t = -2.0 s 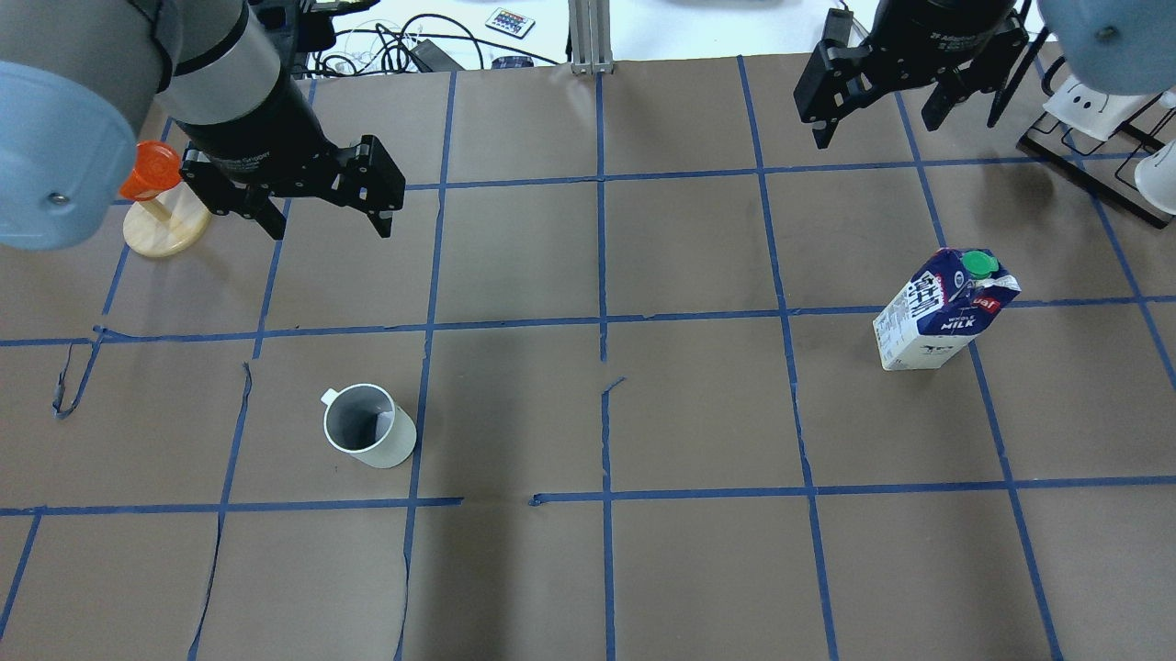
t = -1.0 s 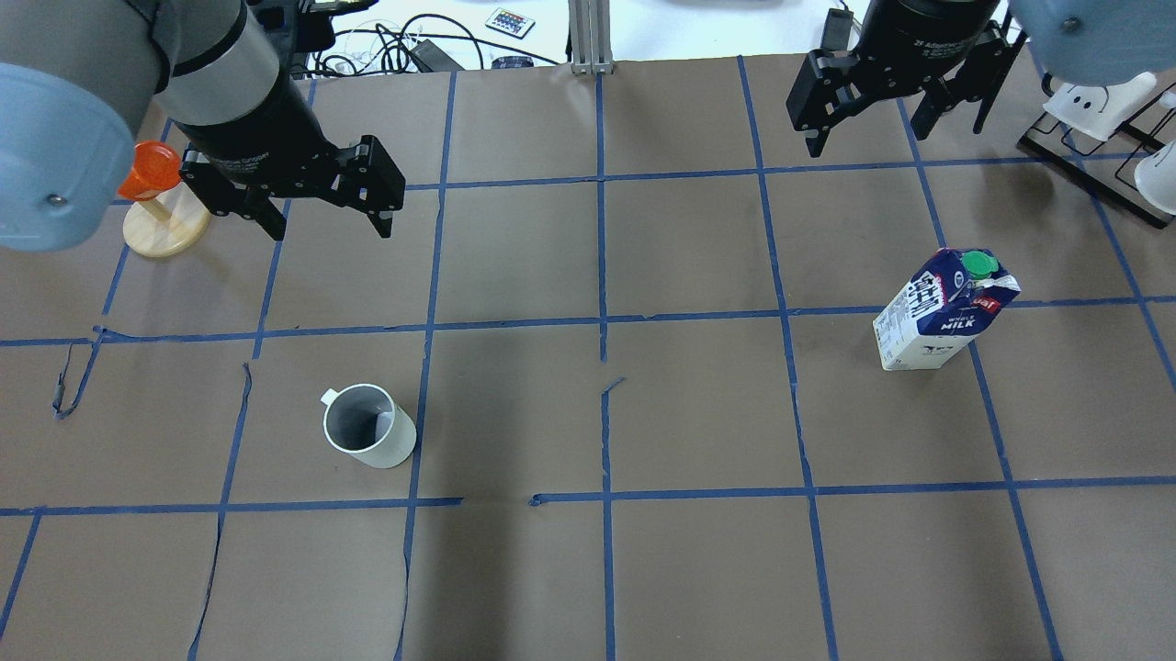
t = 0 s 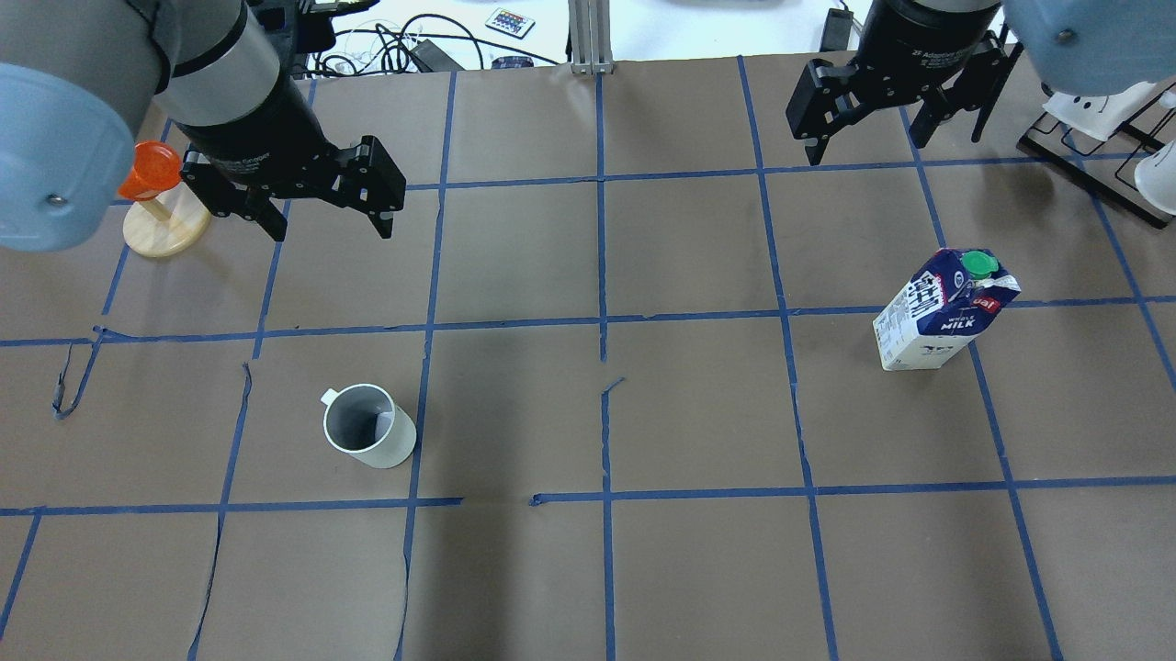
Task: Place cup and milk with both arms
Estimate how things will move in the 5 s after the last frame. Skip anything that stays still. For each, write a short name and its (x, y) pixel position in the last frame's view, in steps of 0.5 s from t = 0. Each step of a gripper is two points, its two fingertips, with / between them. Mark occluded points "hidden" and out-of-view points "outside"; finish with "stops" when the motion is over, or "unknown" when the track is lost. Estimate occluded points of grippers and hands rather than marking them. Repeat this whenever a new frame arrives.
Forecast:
robot's left gripper: (286, 233)/(384, 229) (285, 233)/(383, 229) (286, 234)/(384, 230) (288, 240)/(385, 236) (288, 241)/(385, 237) (289, 242)/(386, 238) (296, 252)/(390, 248) (324, 330)/(409, 326) (354, 390)/(429, 390) (373, 427)/(431, 430) (402, 417)/(409, 417)

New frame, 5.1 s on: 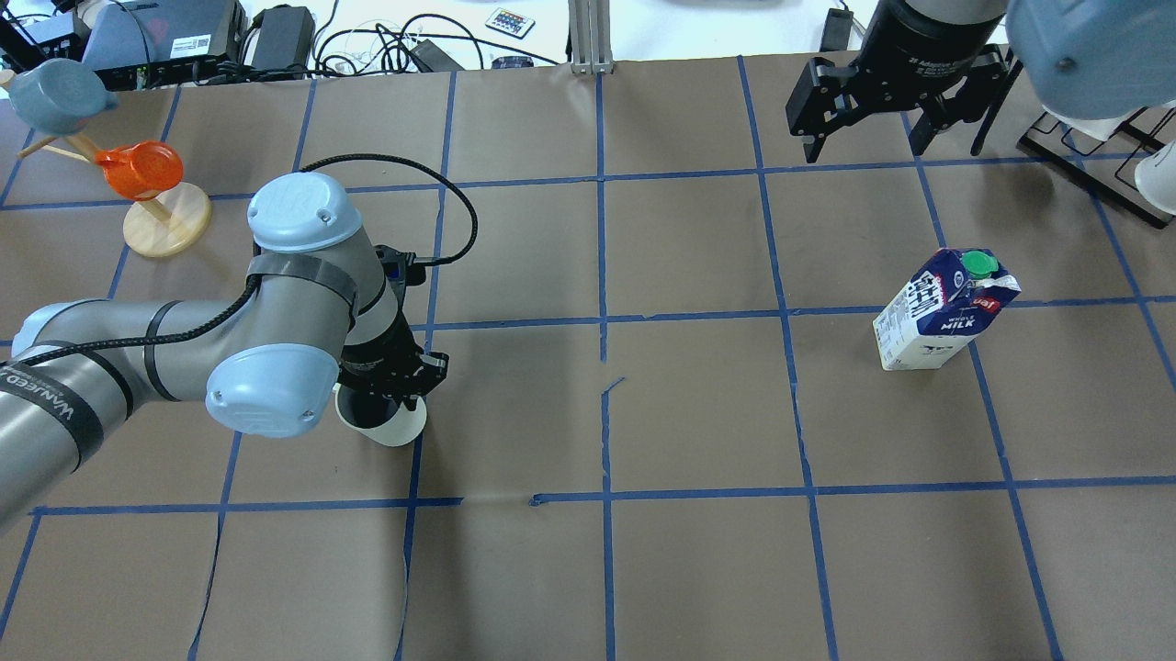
white mug: (380, 406) (451, 362) (559, 382) (600, 400) (612, 411) stops
robot's left gripper: (407, 404)/(410, 403) (476, 352)/(480, 351) (596, 365)/(600, 364) (628, 403)/(645, 396) (591, 376)/(655, 357) (490, 280)/(577, 269) (344, 258)/(440, 253) (300, 250)/(397, 248) (295, 243)/(392, 240) stops
robot's right gripper: (813, 153)/(911, 147) (814, 155)/(912, 148) (817, 156)/(914, 149) (818, 156)/(915, 150) (819, 157)/(917, 150) (836, 152)/(934, 145) (939, 178)/(1033, 172) (954, 257)/(1037, 250) (933, 297)/(1009, 292) (930, 291)/(998, 287) (950, 282)/(980, 280)

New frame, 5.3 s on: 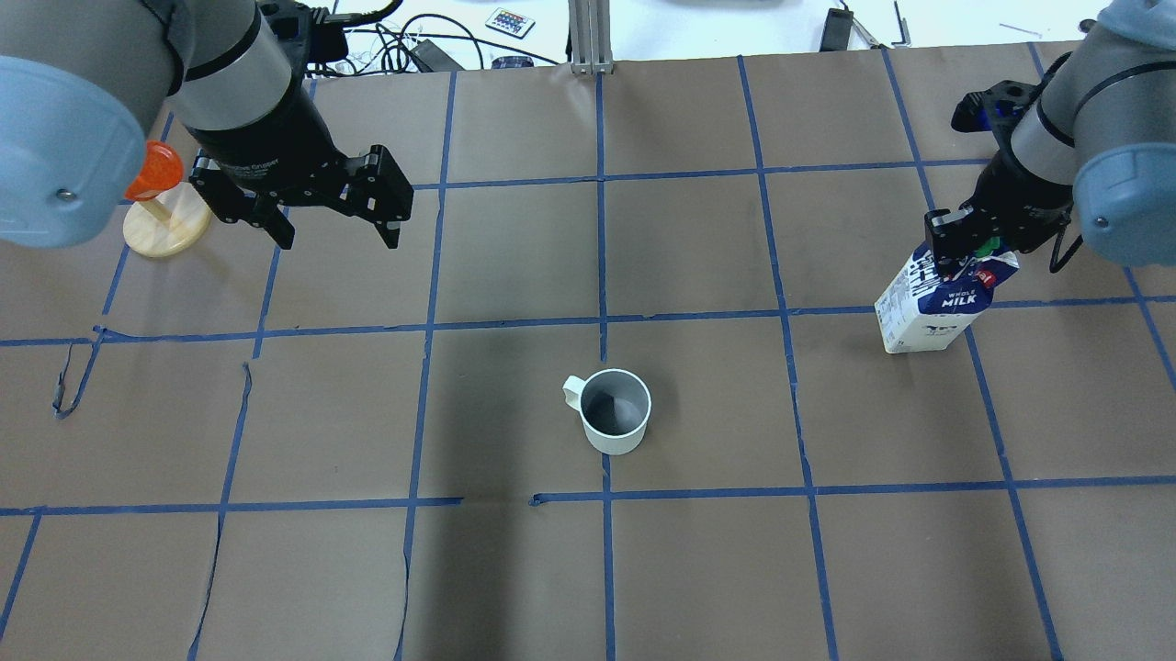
blue and white milk carton: (941, 296) (830, 303) (718, 342) (685, 370) (686, 378) stops
robot's right gripper: (943, 269)/(967, 267) (820, 275)/(845, 274) (703, 318)/(728, 319) (675, 345)/(699, 346) (673, 356)/(697, 357) (675, 366)/(699, 366) (665, 366)/(713, 365) (658, 327)/(731, 325) (754, 186)/(841, 187) (828, 139)/(924, 135) (825, 161)/(924, 153)

